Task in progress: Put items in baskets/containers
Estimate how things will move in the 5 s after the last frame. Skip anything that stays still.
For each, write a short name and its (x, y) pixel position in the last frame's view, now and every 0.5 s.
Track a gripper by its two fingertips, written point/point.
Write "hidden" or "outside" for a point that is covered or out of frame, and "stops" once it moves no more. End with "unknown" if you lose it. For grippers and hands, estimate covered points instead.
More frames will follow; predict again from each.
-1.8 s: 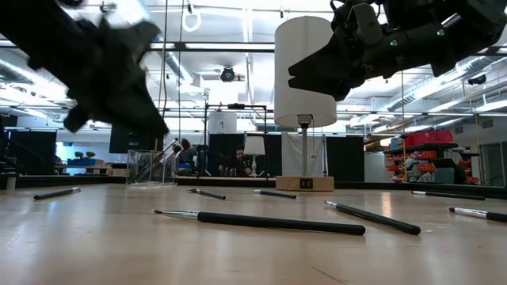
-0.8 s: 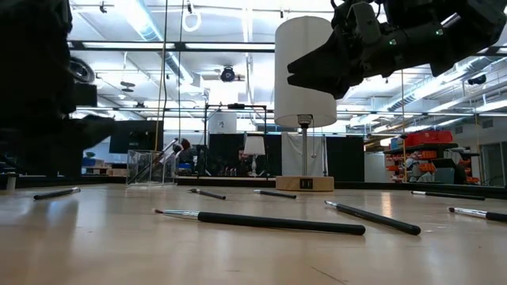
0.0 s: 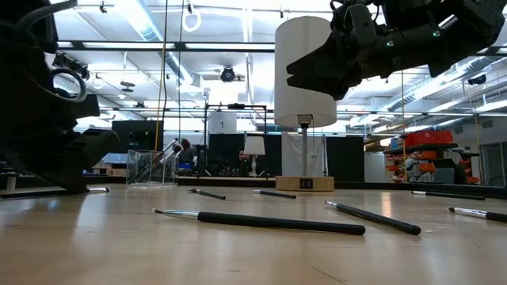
black makeup brush with small tip: (55, 193) (86, 197) (89, 196) (90, 196) (90, 196) (90, 190) (99, 176) (144, 131) (191, 79) (193, 69) (196, 62)
robot's left gripper: (77, 199)/(78, 199) (117, 191)/(118, 191) (124, 188)/(124, 188) (121, 194)/(134, 192) (118, 206)/(123, 208) (118, 207)/(119, 207) (135, 175)/(136, 175) (177, 118)/(177, 117) (220, 64)/(221, 62) (228, 48)/(229, 47) (228, 49)/(229, 47)
robot's right gripper: (287, 71)/(287, 82) (287, 70)/(287, 82) (287, 70)/(287, 82) (287, 70)/(287, 82) (287, 70)/(287, 82) (287, 70)/(287, 82) (287, 71)/(287, 82) (283, 95)/(279, 108) (233, 63)/(231, 84) (239, 37)/(236, 52) (238, 40)/(237, 42)

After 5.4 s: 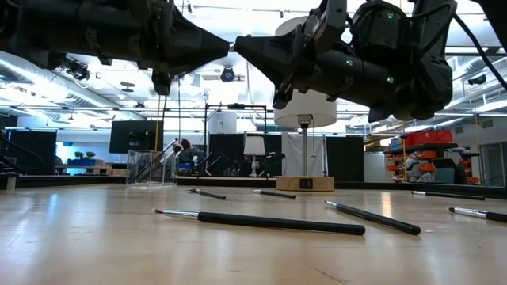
black makeup brush with small tip: (199, 66) hidden (440, 200) (502, 200) (502, 200) (502, 200) (497, 200) (447, 198) (366, 199) (323, 200) (319, 200)
robot's left gripper: (228, 58)/(229, 53) (223, 105)/(228, 93) (222, 110)/(226, 102) (216, 132)/(220, 128) (213, 152)/(217, 149) (209, 148)/(213, 146) (209, 148)/(213, 145) (208, 147)/(213, 145) (208, 147)/(213, 144) (208, 147)/(213, 144) (247, 123)/(252, 117)
robot's right gripper: (237, 41)/(237, 42) (237, 72)/(237, 72) (270, 103)/(270, 103) (408, 136)/(409, 139) (501, 174)/(484, 171) outside/(501, 196) outside (447, 197)/(447, 197) (361, 201)/(361, 201) (314, 192)/(314, 192) (326, 131)/(324, 132)

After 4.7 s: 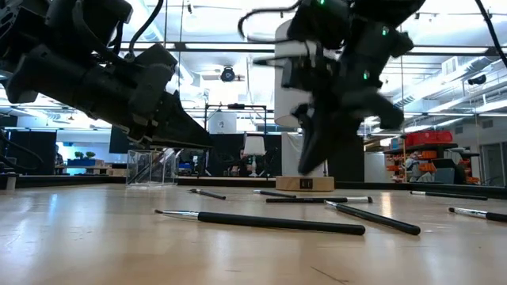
black makeup brush with small tip: (319, 200) (319, 200) (319, 200) (317, 199) (315, 199) (290, 196) (265, 192) (239, 192) (214, 191) (199, 191) (190, 191)
black makeup brush with dark bristles: (207, 194) (207, 194) (207, 194) (207, 194) (207, 194) (207, 194) (207, 194) (207, 194) (207, 194) (196, 193) (178, 191)
slim black makeup brush: (275, 194) (275, 194) (275, 194) (275, 194) (275, 194) (276, 194) (282, 194) (306, 194) (330, 194) (352, 194) (371, 194)
robot's left gripper: (210, 145)/(215, 142) (290, 131)/(298, 127) (334, 188)/(347, 189) (324, 229)/(325, 229) (324, 224)/(325, 224) (337, 209)/(338, 209) (300, 167)/(300, 167) (287, 132)/(288, 132) (204, 153)/(213, 151) (186, 181)/(205, 179) (184, 191)/(202, 189)
robot's right gripper: (303, 169)/(302, 168) (346, 104)/(346, 105) (362, 83)/(361, 86) (360, 86)/(359, 89) (370, 97)/(369, 100) (394, 120)/(392, 123) (396, 118)/(394, 121) (382, 132)/(381, 135) (358, 146)/(357, 148) (345, 138)/(345, 139) (345, 137)/(344, 138)

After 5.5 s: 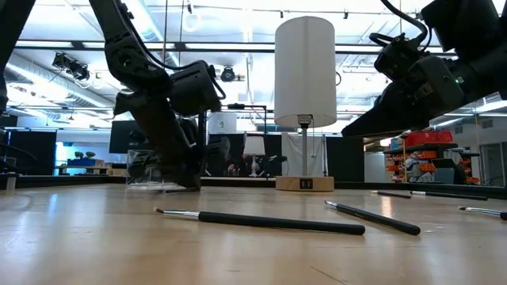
black makeup brush with small tip: (182, 191) (197, 193) (200, 195) (191, 196) (190, 196) (197, 197) (199, 197) (200, 197) (205, 189) (212, 178) (219, 167)
black makeup brush with dark bristles: (160, 189) (136, 193) (122, 195) stops
slim black makeup brush: (391, 194) (410, 194) (424, 195) stops
robot's left gripper: (195, 195)/(198, 195) (215, 195)/(215, 195) (226, 196)/(226, 196) (220, 195)/(225, 195) (209, 211)/(218, 215) (219, 219)/(223, 220) (222, 215)/(234, 217) (210, 224)/(215, 224) (214, 225)/(214, 225) (224, 198)/(225, 198) (249, 160)/(249, 159)
robot's right gripper: (344, 134)/(343, 135) (343, 133)/(343, 134) (343, 133)/(343, 134) (343, 133)/(342, 134) (343, 133)/(342, 134) (342, 130)/(341, 131) (342, 130)/(341, 132) (342, 130)/(341, 132) (341, 126)/(340, 128) stops

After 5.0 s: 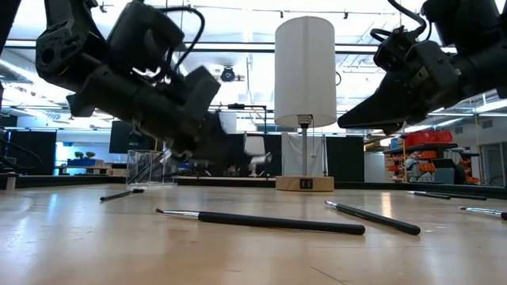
black makeup brush with small tip: (219, 167) (230, 137) (240, 107) (242, 106) (254, 130) (253, 130) (251, 126) (225, 101) (194, 103) (165, 128) (148, 144)
robot's left gripper: (249, 160)/(249, 159) (271, 94)/(271, 93) (271, 84)/(272, 83) (271, 84)/(272, 83) (264, 119)/(271, 111) (270, 125)/(273, 122) (274, 121)/(275, 120) (251, 93)/(251, 92) (204, 90)/(204, 90) (176, 121)/(176, 121) (158, 141)/(159, 141)
robot's right gripper: (340, 123)/(339, 125) (316, 97)/(314, 107) (277, 67)/(277, 81) (276, 77)/(277, 78) (277, 96)/(277, 96) (266, 87)/(266, 87) (268, 90)/(268, 90) (282, 97)/(282, 102) (301, 100)/(300, 110) (303, 92)/(301, 103) (300, 83)/(299, 95)

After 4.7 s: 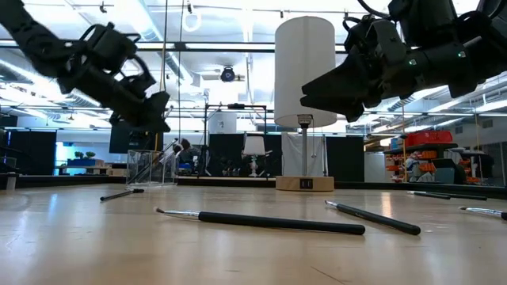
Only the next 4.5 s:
black makeup brush with small tip: (153, 139) (144, 148) (149, 156) stops
black makeup brush with dark bristles: (122, 195) (122, 195) (122, 195) (122, 195) (122, 195) (119, 195) (114, 194) (110, 194) (110, 196) (113, 199)
robot's left gripper: (167, 130)/(168, 130) (157, 143)/(158, 143) (155, 144)/(159, 144) (185, 108)/(188, 108) (166, 80)/(166, 76) (97, 139)/(105, 129) (110, 179)/(131, 176) (118, 197)/(132, 199) (124, 202)/(125, 202) (188, 156)/(188, 156)
robot's right gripper: (302, 90)/(300, 101) (300, 80)/(298, 92) (300, 80)/(298, 92) (300, 80)/(298, 93) (297, 86)/(297, 97) (295, 91)/(296, 100) (295, 93)/(296, 102) (295, 94)/(296, 103) (295, 94)/(296, 103) (306, 105)/(301, 115)

